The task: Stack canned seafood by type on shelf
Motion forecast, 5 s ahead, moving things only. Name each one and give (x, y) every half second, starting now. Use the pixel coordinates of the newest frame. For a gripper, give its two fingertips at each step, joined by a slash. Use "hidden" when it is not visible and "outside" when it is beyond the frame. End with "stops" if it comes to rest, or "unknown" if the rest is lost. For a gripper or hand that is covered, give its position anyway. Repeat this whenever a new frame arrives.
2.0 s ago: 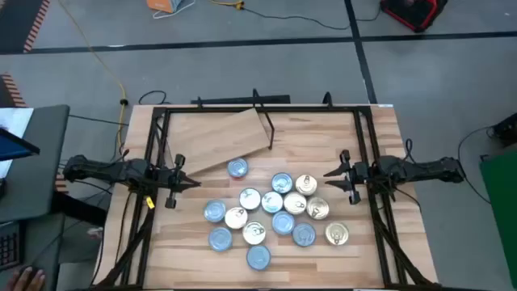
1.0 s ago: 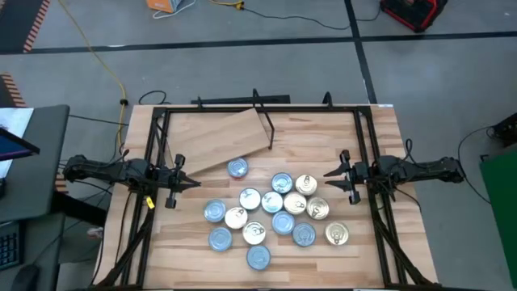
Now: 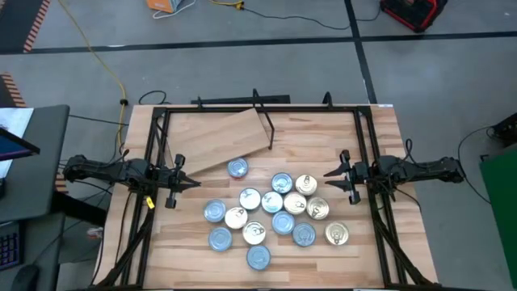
robot's left gripper: (201, 186)/(201, 186) (201, 186)/(201, 186) (201, 185)/(201, 185) (201, 182)/(201, 182) (197, 176)/(197, 176) (210, 177)/(210, 177) (230, 183)/(229, 187) (237, 182)/(237, 187) (238, 196)/(237, 201) (225, 176)/(225, 182) (218, 196)/(215, 200)
robot's right gripper: (324, 183)/(323, 176) (324, 183)/(323, 176) (324, 183)/(323, 176) (325, 182)/(324, 175) (325, 178)/(324, 172) (326, 169)/(325, 164) (318, 173)/(318, 168) (309, 176)/(310, 167) (301, 179)/(301, 167) (300, 186)/(298, 175) (300, 192)/(297, 181)

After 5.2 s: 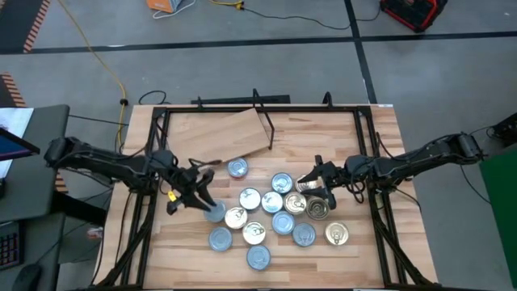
robot's left gripper: (215, 209)/(211, 212) (205, 233)/(202, 235) (223, 238)/(223, 239) (247, 233)/(247, 234) (221, 218)/(222, 223) (207, 204)/(209, 208) (206, 200)/(207, 202) (204, 204)/(204, 204) (206, 221)/(206, 223) (207, 215)/(205, 223) (207, 215)/(204, 223)
robot's right gripper: (300, 193)/(297, 182) (300, 192)/(297, 181) (298, 183)/(296, 174) (290, 183)/(289, 173) (292, 189)/(290, 179) (291, 189)/(290, 179) (292, 192)/(290, 182) (292, 193)/(290, 183) (292, 193)/(290, 183) (292, 193)/(290, 183) (289, 197)/(287, 186)

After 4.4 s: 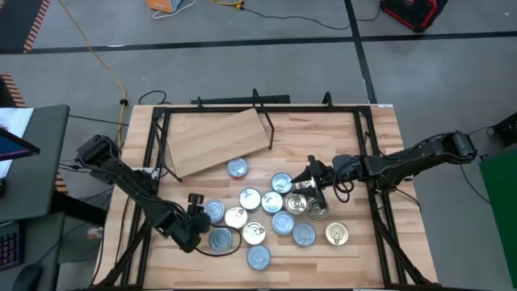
blue-lidded can: (214, 211) (214, 211) (214, 211) (214, 211) (213, 211) (213, 209) (209, 211) (206, 215) (204, 217) hidden hidden
robot's left gripper: (207, 215)/(206, 223) (207, 215)/(204, 223) (213, 217)/(210, 225) (204, 212)/(201, 220) (207, 213)/(203, 219) (205, 216)/(205, 217) (203, 220)/(203, 220) (201, 222)/(201, 222) (199, 231)/(199, 231) (206, 225)/(205, 233) (211, 216)/(205, 230)

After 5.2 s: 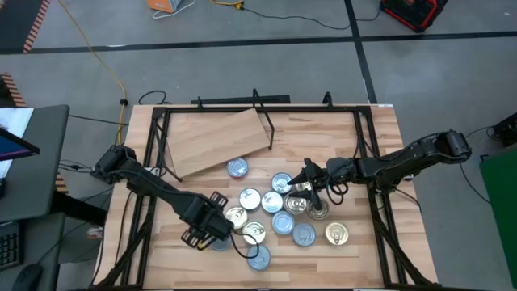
blue-lidded can: hidden hidden hidden (215, 183) (204, 159) (197, 155) (192, 155) (187, 152) stops
robot's left gripper: (212, 215)/(204, 227) (209, 212)/(199, 222) (204, 212)/(200, 218) (207, 175)/(209, 183) (201, 153)/(203, 158) (193, 153)/(195, 157) (186, 150)/(187, 155) (184, 145)/(186, 152) (180, 140)/(183, 148) (186, 129)/(189, 138) (216, 132)/(217, 143)
robot's right gripper: (289, 196)/(287, 184) (289, 196)/(287, 184) (289, 196)/(287, 184) (288, 193)/(287, 182) (290, 189)/(287, 178) (290, 190)/(286, 179) (289, 184)/(286, 173) (289, 183)/(286, 172) (289, 183)/(286, 172) (289, 180)/(287, 170) (300, 173)/(299, 163)

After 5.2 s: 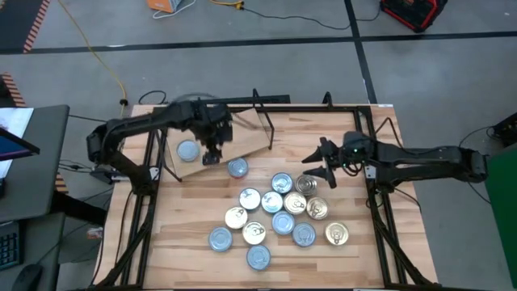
blue-lidded can: (220, 239) (220, 239) (220, 239) (220, 239) (220, 239) (220, 239) (220, 239) (217, 238) (214, 236) (216, 225) (218, 219)
robot's left gripper: (221, 148)/(221, 159) (221, 192)/(221, 204) (217, 219)/(218, 232) (216, 223)/(220, 235) (207, 238)/(208, 252) (215, 243)/(212, 254) (216, 247)/(215, 250) (211, 249)/(211, 249) (209, 249)/(209, 249) (214, 231)/(214, 231) (215, 229)/(215, 229)
robot's right gripper: (303, 173)/(302, 162) (302, 180)/(300, 169) (297, 169)/(297, 157) (290, 184)/(288, 172) (265, 217)/(262, 203) (261, 226)/(258, 212) (262, 228)/(259, 213) stops

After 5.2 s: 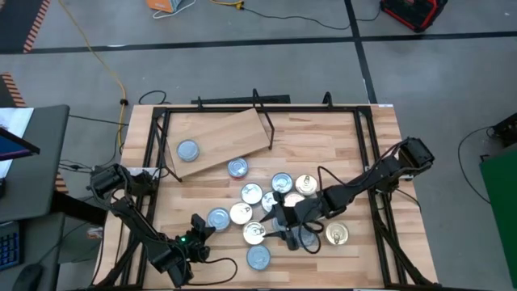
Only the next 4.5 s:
robot's left gripper: (215, 229)/(215, 229) (215, 229)/(215, 229) (215, 229)/(215, 229) (215, 230)/(215, 230) (216, 232)/(216, 232) (214, 233)/(214, 233) (215, 224)/(215, 224) (212, 237)/(210, 247) (215, 234)/(212, 242) (209, 236)/(209, 236)
robot's right gripper: (263, 235)/(259, 221) (259, 232)/(256, 216) (258, 233)/(254, 216) (258, 233)/(255, 216) (259, 234)/(255, 217) (263, 239)/(259, 223) (265, 244)/(261, 228) (265, 250)/(262, 234) stops

